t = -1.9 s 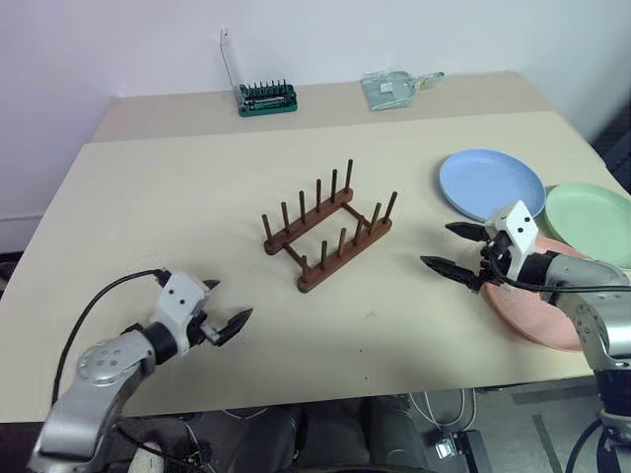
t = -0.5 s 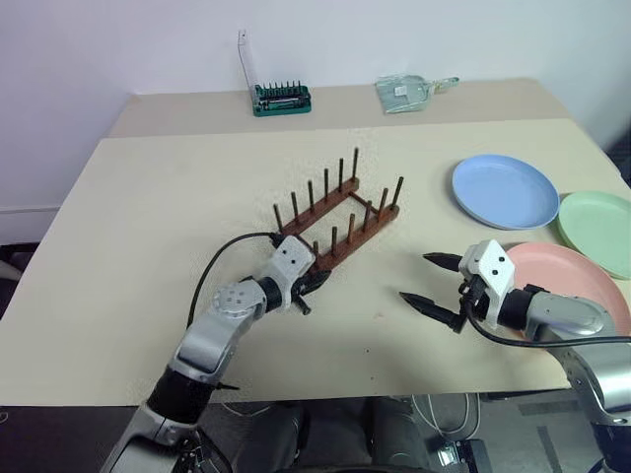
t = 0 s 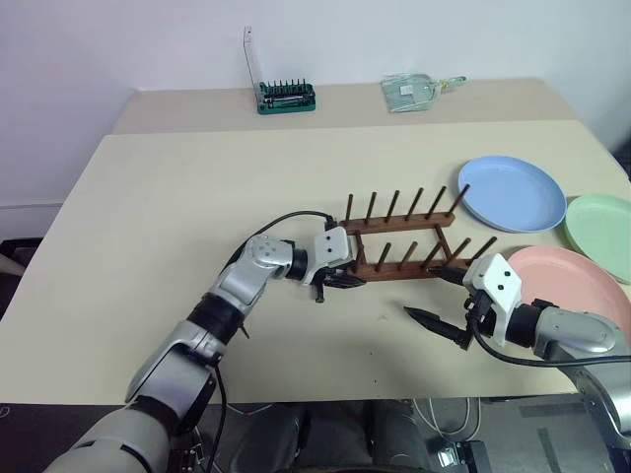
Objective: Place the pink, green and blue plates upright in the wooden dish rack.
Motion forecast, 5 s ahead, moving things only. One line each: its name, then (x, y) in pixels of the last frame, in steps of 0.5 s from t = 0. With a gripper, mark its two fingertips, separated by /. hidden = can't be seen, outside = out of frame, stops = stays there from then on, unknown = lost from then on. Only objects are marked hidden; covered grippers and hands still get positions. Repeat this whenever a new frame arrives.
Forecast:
wooden dish rack: (409, 238) (412, 238) (411, 237) (404, 216) (405, 213) (405, 213) (405, 213) (399, 210) stops
pink plate: (570, 301) (561, 297) (559, 297) (557, 295) (559, 299) (546, 291) (534, 282) (502, 226) (483, 176) (464, 127) (467, 144)
green plate: (616, 238) (606, 233) (605, 233) (603, 233) (607, 233) stops
left gripper: (367, 282)/(359, 252) (348, 289)/(341, 256) (375, 299)/(370, 284) (375, 266)/(365, 253) (367, 268)/(357, 255) (370, 273)/(362, 260) (374, 278)/(368, 264) stops
right gripper: (403, 307)/(428, 270) (440, 302)/(451, 286) (447, 283)/(454, 275) (436, 255)/(443, 248) (446, 268)/(467, 237) (466, 283)/(481, 262) (486, 298)/(495, 287) (491, 246)/(500, 241) (487, 183)/(496, 180) (483, 121)/(492, 119) (519, 153)/(537, 147)

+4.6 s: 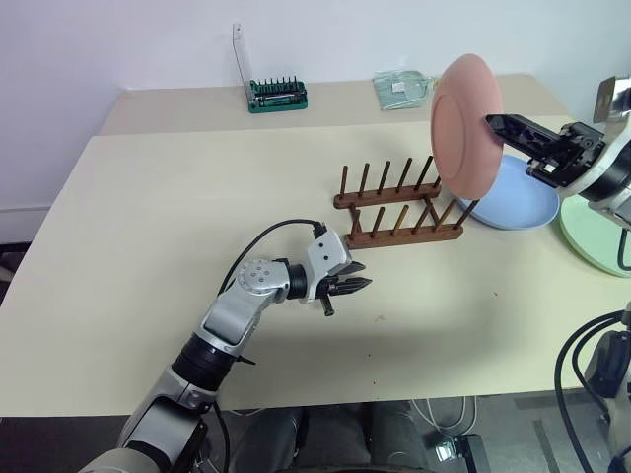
wooden dish rack: (399, 210) (399, 210) (399, 210) (392, 208) (387, 206) (389, 207) (386, 206) (383, 206) stops
pink plate: (467, 127) (467, 148) (467, 169) (456, 167) (451, 165) (453, 166) (448, 165) (445, 164) (440, 163) (436, 163) (442, 164)
green plate: (610, 232) (610, 231) (609, 231) hidden hidden (491, 29) (406, 112) (400, 145) (395, 157) (389, 169) (394, 169)
blue plate: (506, 191) (505, 191) (504, 190) (495, 185) (490, 183) (491, 185) (488, 184) (485, 183) (480, 182) (474, 180) (490, 177)
left gripper: (373, 281)/(366, 266) (371, 282)/(364, 268) (370, 284)/(363, 270) (373, 283)/(367, 269) (372, 283)/(365, 268) (344, 269)/(337, 255) (320, 260)/(313, 247) (328, 258)/(321, 245) (334, 264)/(327, 251) (339, 271)/(332, 257) (341, 272)/(333, 258)
right gripper: (485, 117)/(494, 116) (527, 162)/(548, 154) (570, 207)/(601, 192) (573, 171)/(599, 153) (598, 77)/(611, 69) (499, 22)/(510, 22) (411, 104)/(421, 101) (416, 147)/(429, 138) (446, 198)/(465, 174) (475, 249)/(501, 210) (469, 215)/(479, 201)

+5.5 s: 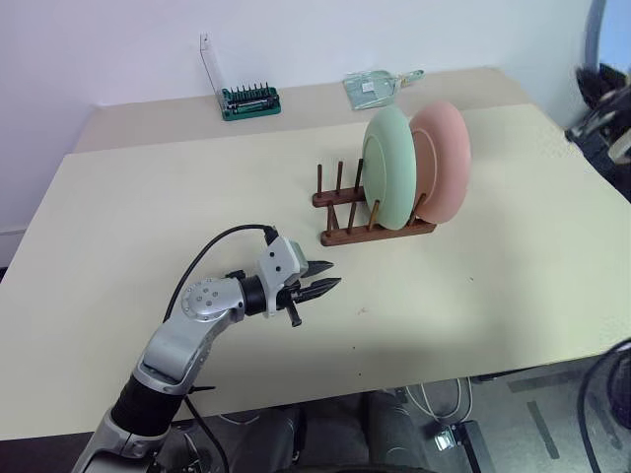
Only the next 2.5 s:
pink plate: (436, 163) (447, 165) stops
green plate: (389, 169) (400, 170) stops
blue plate: (621, 25) (342, 30) (329, 99) (342, 146) (351, 174) (354, 174)
left gripper: (341, 279)/(334, 264) (335, 288)/(328, 273) (321, 282)/(314, 267) (316, 276)/(308, 262) (307, 273)/(298, 260) (274, 267)/(265, 257)
right gripper: (577, 69)/(596, 64) (358, 7)/(373, 4) (331, 82)/(346, 77) (340, 119)/(357, 111) (373, 158)/(393, 142) (484, 259)/(503, 239)

